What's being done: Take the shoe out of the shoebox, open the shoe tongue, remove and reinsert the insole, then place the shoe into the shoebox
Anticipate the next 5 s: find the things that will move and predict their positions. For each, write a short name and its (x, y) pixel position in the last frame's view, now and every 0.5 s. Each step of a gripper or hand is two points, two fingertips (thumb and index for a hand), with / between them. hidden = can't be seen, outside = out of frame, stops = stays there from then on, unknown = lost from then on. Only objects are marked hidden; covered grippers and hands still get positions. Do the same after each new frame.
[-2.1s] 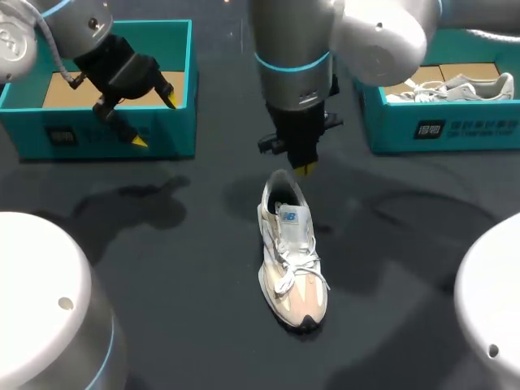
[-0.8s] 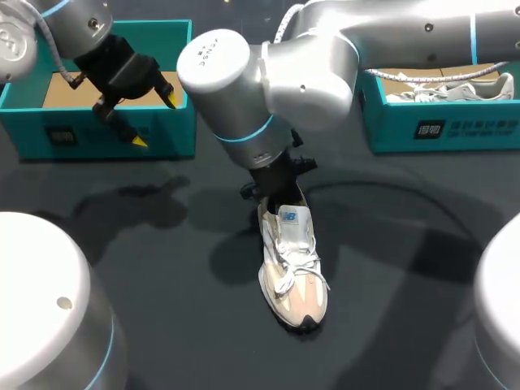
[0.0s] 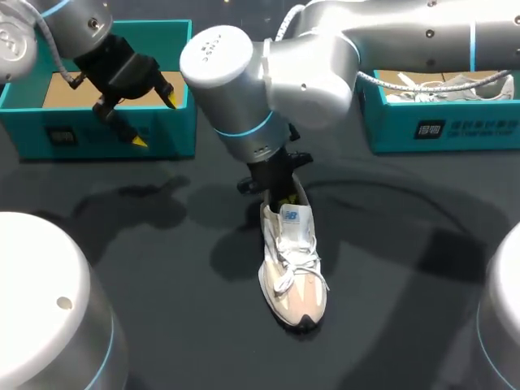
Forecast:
robot's right gripper: (289, 203)/(289, 203) (289, 214)/(289, 214) (288, 209)/(288, 209) (287, 209)/(288, 208) (278, 219)/(294, 217) (264, 223)/(302, 219) (262, 226)/(306, 221) (264, 228)/(309, 222) (268, 239)/(309, 233) (281, 260)/(304, 258) (287, 241)/(302, 238)

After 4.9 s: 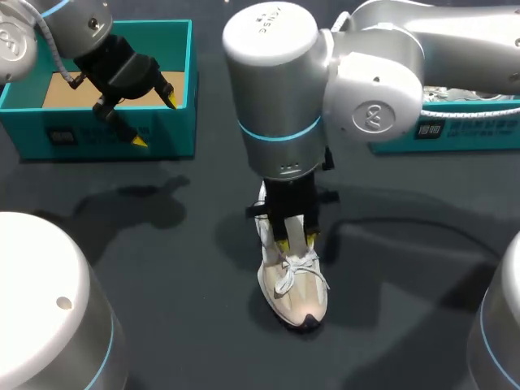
robot's right gripper: (287, 247)/(303, 244) (289, 226)/(298, 223) (288, 223)/(296, 220) (290, 221)/(296, 218) (308, 193)/(319, 181) (311, 207)/(319, 167) (305, 197)/(291, 157) (296, 194)/(279, 156) (280, 189)/(270, 157) (278, 193)/(271, 167) (281, 199)/(275, 175)

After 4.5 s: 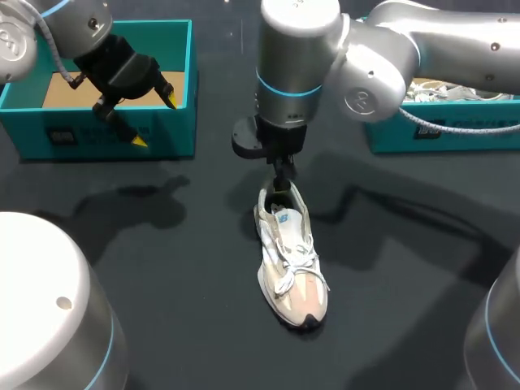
beige and white sneaker: (291, 253) (294, 252) (296, 251) (299, 249) (313, 236) (328, 223) (342, 203) (395, 144) (407, 125) (454, 67) (469, 46)
robot's right gripper: (278, 193)/(271, 167) (281, 199)/(275, 175) (277, 201)/(272, 183) (277, 197)/(275, 190) (284, 182)/(282, 176) (309, 155)/(307, 149) (312, 148)/(310, 141) (361, 86)/(358, 79) (372, 68)/(370, 61) (421, 9)/(418, 2) outside

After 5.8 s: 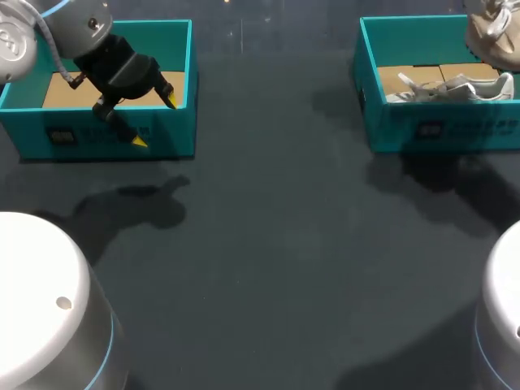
beige and white sneaker: (497, 18) (500, 16) (513, 16) (514, 14) (505, 13) (498, 11) (492, 8) (474, 4) (449, 3) (443, 6) (443, 9)

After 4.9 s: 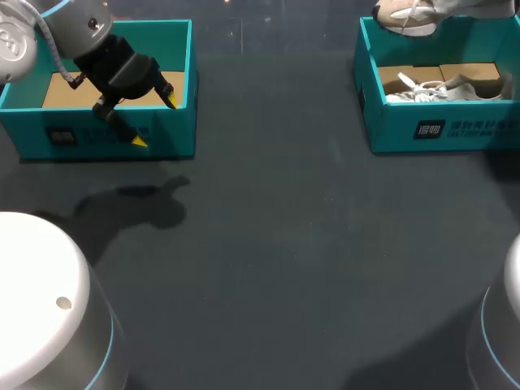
beige and white sneaker: (443, 8) (442, 13) (441, 17) (446, 21) (448, 27) (448, 31) (448, 35) (447, 44) (443, 52) (441, 57) (438, 62)
human hand: outside outside outside (141, 20)/(153, 19) (180, 40)/(188, 38) (210, 46)/(215, 44) (214, 39)/(219, 36) (210, 41)/(215, 38) outside outside (181, 25)/(191, 27)
robot's right gripper: outside outside (506, 9)/(514, 7) (513, 12)/outside (513, 23)/outside (513, 24)/outside (512, 29)/(518, 27) (509, 40)/(516, 39) (503, 45)/(510, 44) (499, 51)/(507, 50) (494, 58)/(501, 56)

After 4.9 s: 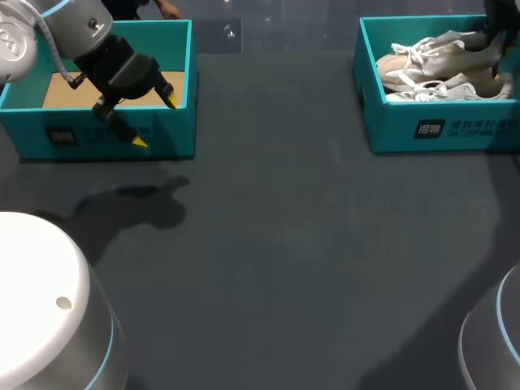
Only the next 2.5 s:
human hand: (171, 19)/(180, 20) (210, 41)/(223, 49) outside outside outside outside
robot's right gripper: (496, 56)/(503, 55) (491, 64)/(498, 63) (487, 66)/(499, 64) (485, 57)/(503, 55) (479, 41)/(511, 39) (473, 31)/(514, 28)

